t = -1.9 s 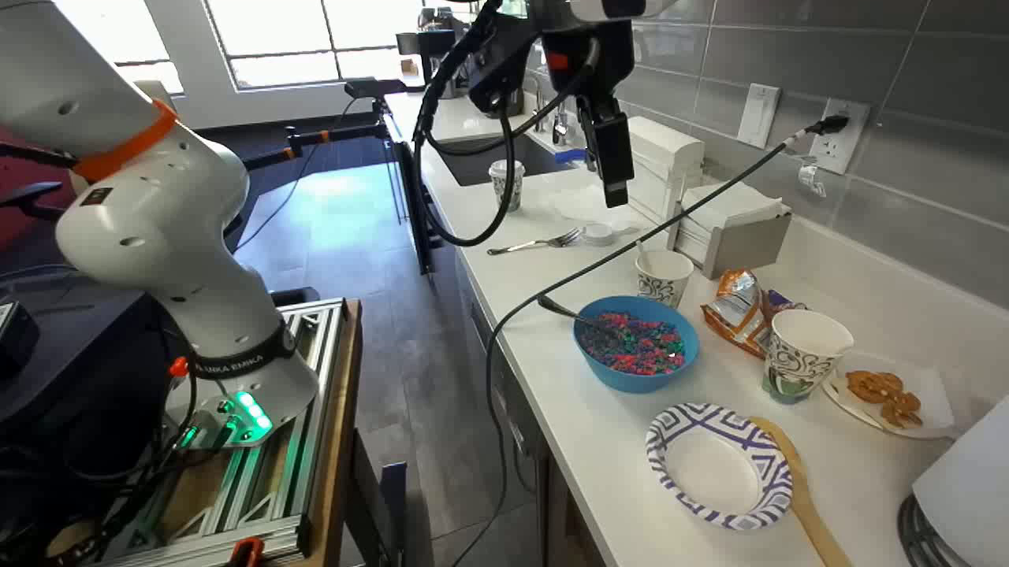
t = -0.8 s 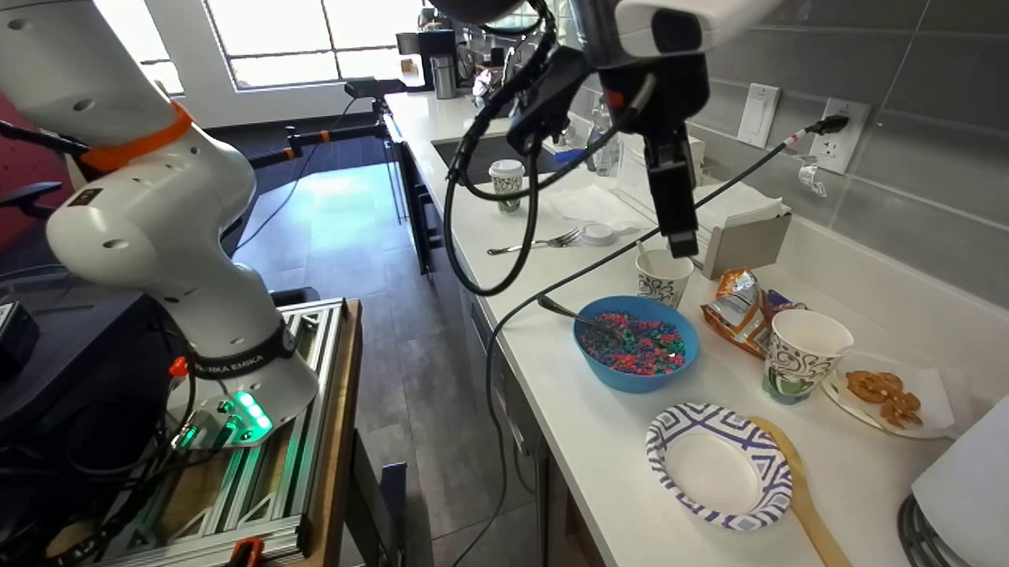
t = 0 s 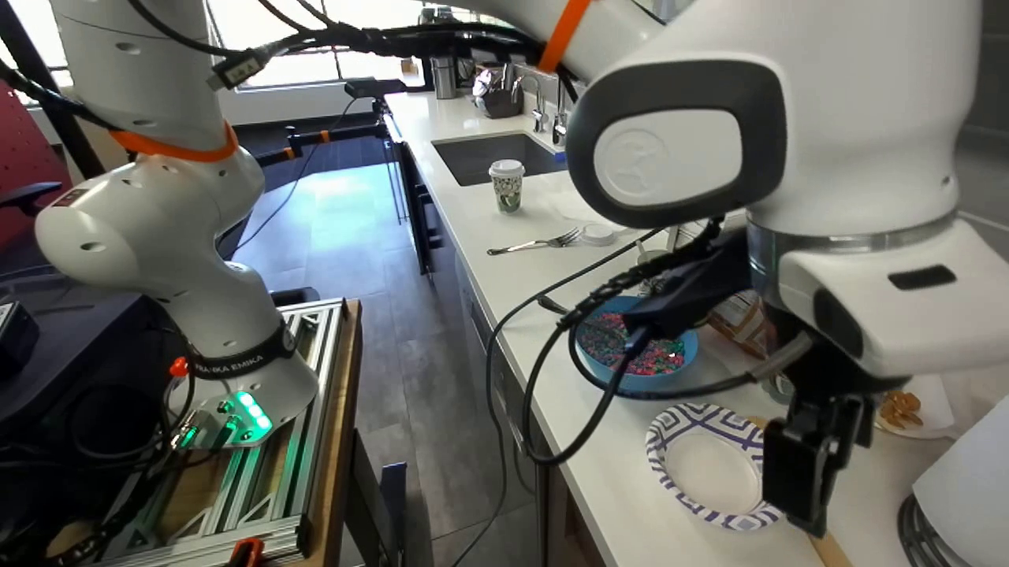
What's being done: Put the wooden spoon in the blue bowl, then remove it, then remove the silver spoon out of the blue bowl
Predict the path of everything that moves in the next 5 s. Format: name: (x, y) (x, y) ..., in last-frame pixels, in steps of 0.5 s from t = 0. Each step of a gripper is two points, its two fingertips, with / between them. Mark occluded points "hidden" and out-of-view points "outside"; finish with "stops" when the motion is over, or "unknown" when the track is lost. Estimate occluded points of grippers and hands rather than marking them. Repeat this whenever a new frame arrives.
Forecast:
wooden slotted spoon: (806, 510) (806, 510) (806, 510) (806, 510) (806, 510) (806, 510) (806, 510) (808, 513) (813, 514) (811, 492) (821, 461)
blue patterned paper plate: (717, 465) (717, 465) (717, 465) (717, 465) (717, 465) (717, 465) (717, 465) (678, 477) (657, 484) stops
gripper: (808, 522)/(848, 441) (821, 552)/(869, 472) outside/(885, 530) outside outside outside outside outside outside outside outside

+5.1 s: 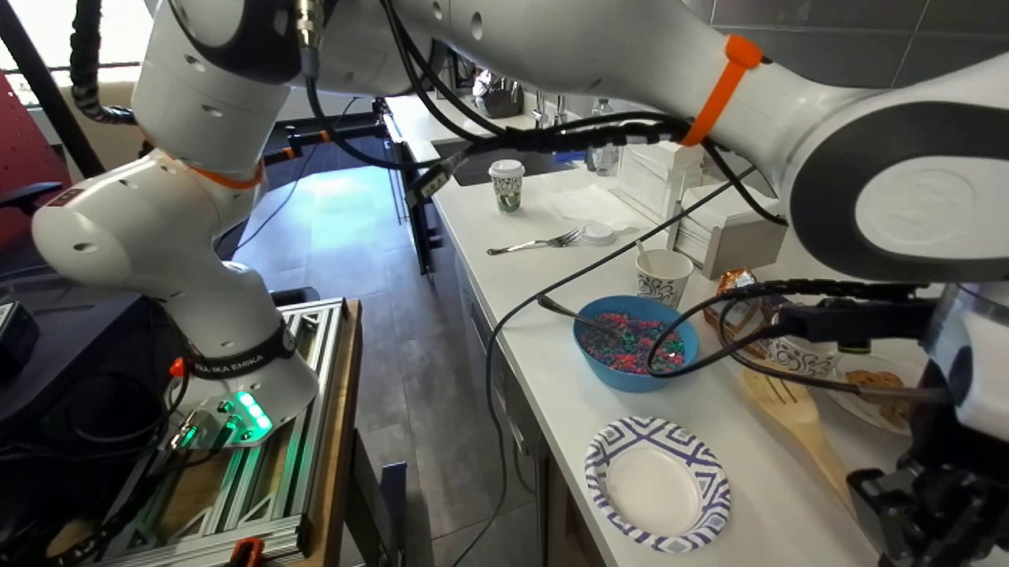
wooden slotted spoon: (823, 457) (803, 431) (767, 400) (755, 374) (751, 355) (748, 341) (744, 346) (740, 366) (717, 410) (771, 414) (809, 482)
gripper: outside (860, 495)/(885, 486) (787, 429)/(808, 417) (778, 396)/(798, 382) (769, 373)/(788, 359) (768, 354)/(784, 337) (763, 359)/(779, 342) (759, 394)/(780, 379) (715, 439)/(742, 434) (751, 422)/(783, 423) (793, 501)/(828, 504)

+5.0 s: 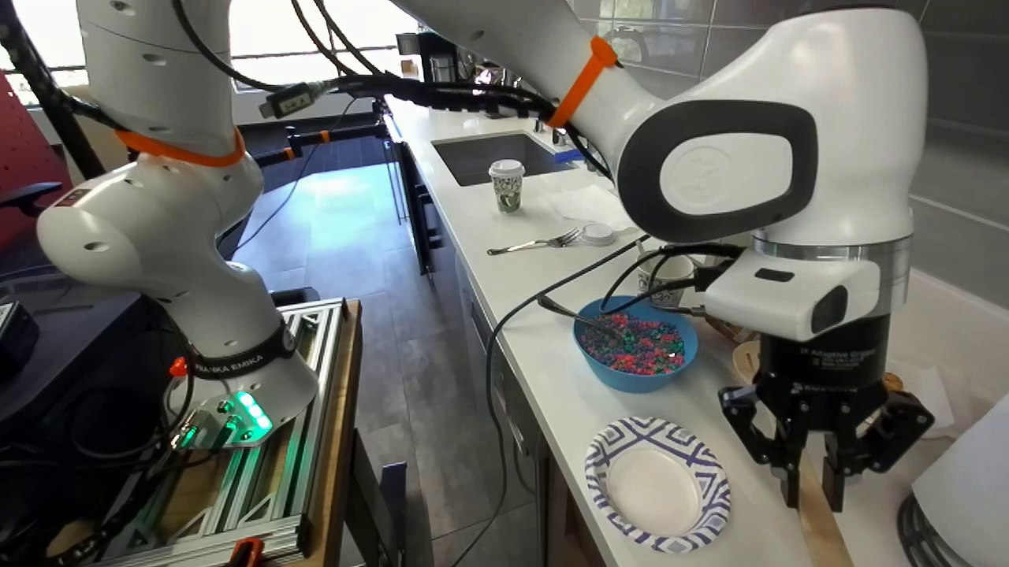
wooden slotted spoon: (809, 482) (794, 491) (778, 494) (761, 496) stops
gripper: (793, 501)/(828, 504) (797, 544)/(831, 546) outside (778, 565)/(841, 565) (739, 441)/(808, 410) (648, 343)/(697, 301) (627, 335)/(671, 293) (572, 309)/(599, 271) (555, 321)/(579, 285) (571, 325)/(593, 288) (583, 333)/(597, 305)

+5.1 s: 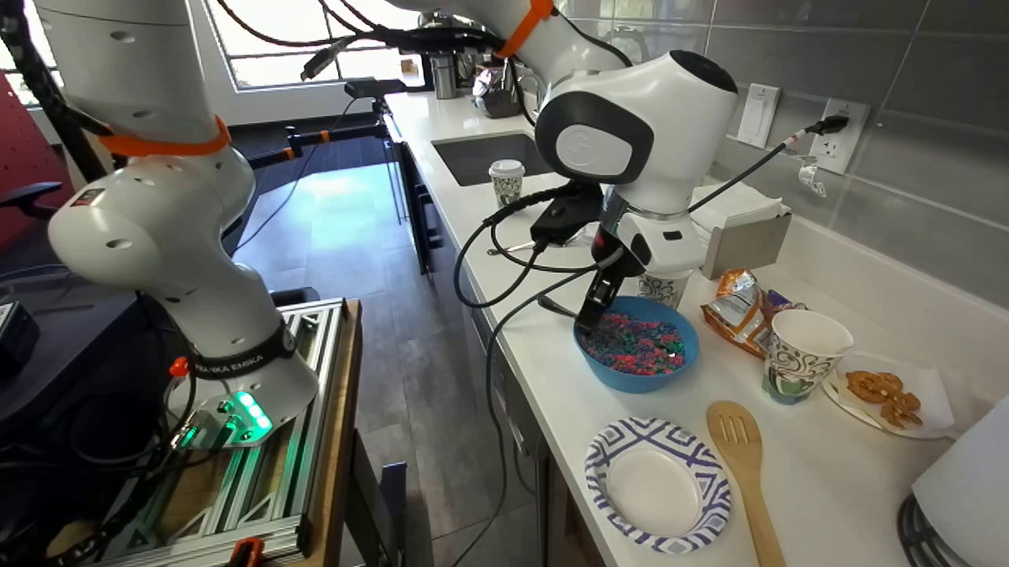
silver slotted spoon: (593, 324) (593, 324) (593, 326) (593, 329) (601, 324) (607, 311) (599, 280) (587, 259) (580, 250) (577, 249) hidden
gripper: (583, 334)/(597, 306) (590, 342)/(600, 318) (591, 346)/(600, 326) (592, 341)/(594, 334) (596, 333)/(598, 328) (593, 315)/(595, 310) (585, 283)/(587, 278) (571, 257)/(573, 251) (567, 249)/(569, 242) (567, 241)/(568, 234) (568, 223)/(570, 216)

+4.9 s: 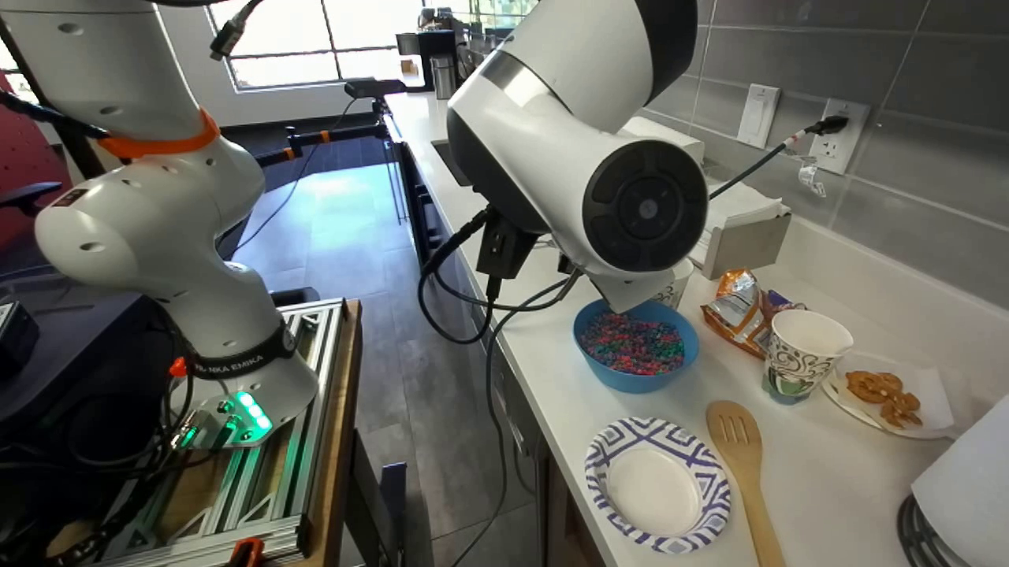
silver slotted spoon: hidden hidden hidden (590, 203) (588, 220) (584, 245) (575, 236) (562, 222) (533, 223) (538, 246) (551, 273)
gripper: (569, 229)/(570, 222) (565, 209)/(567, 202) (560, 192)/(562, 184) (563, 193)/(565, 185) (568, 209)/(571, 202) (572, 228)/(574, 221) (565, 228)/(566, 222) (547, 230)/(547, 225) (518, 231)/(516, 227) (534, 250)/(532, 246) (544, 280)/(542, 276)

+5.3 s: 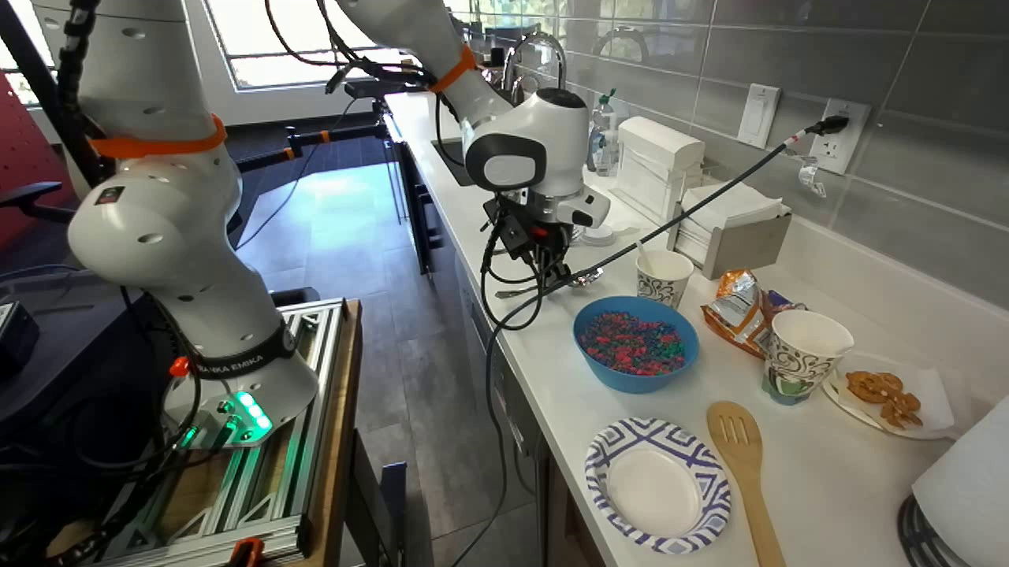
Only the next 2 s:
gripper: (547, 291)/(544, 288) (550, 296)/(546, 290) (563, 270)/(548, 249) (580, 203)/(562, 177) (603, 187)/(588, 157)

